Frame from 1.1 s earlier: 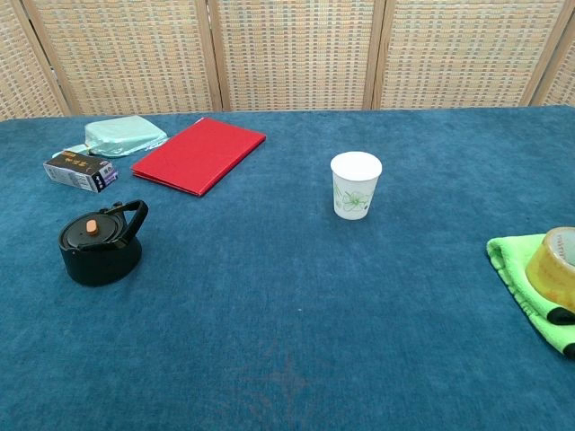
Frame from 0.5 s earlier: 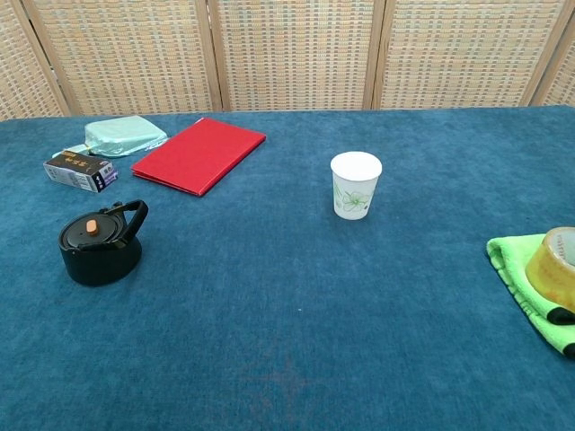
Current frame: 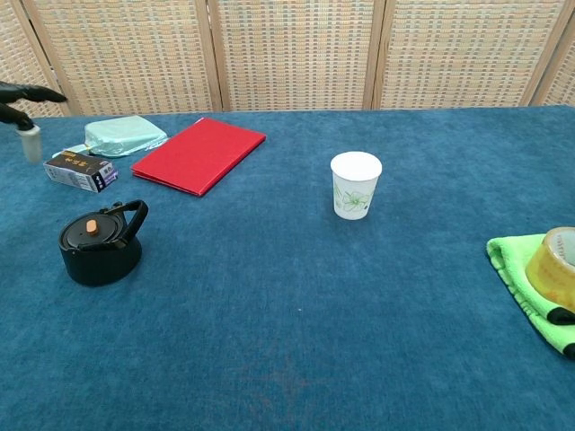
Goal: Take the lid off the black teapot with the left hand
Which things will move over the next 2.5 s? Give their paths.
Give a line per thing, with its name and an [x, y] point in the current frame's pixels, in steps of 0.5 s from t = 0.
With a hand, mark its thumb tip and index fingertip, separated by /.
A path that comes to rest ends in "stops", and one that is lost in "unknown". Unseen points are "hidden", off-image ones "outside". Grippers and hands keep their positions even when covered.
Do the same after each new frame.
black teapot lid with orange knob: [93, 231] [93, 231] [93, 231] [93, 221] [93, 205] [59, 200]
left robot hand: [0, 182]/[35, 162] [56, 216]/[79, 202] [79, 223]/[98, 213] [86, 218]/[102, 209] [86, 201]/[98, 193] [53, 196]/[63, 189]

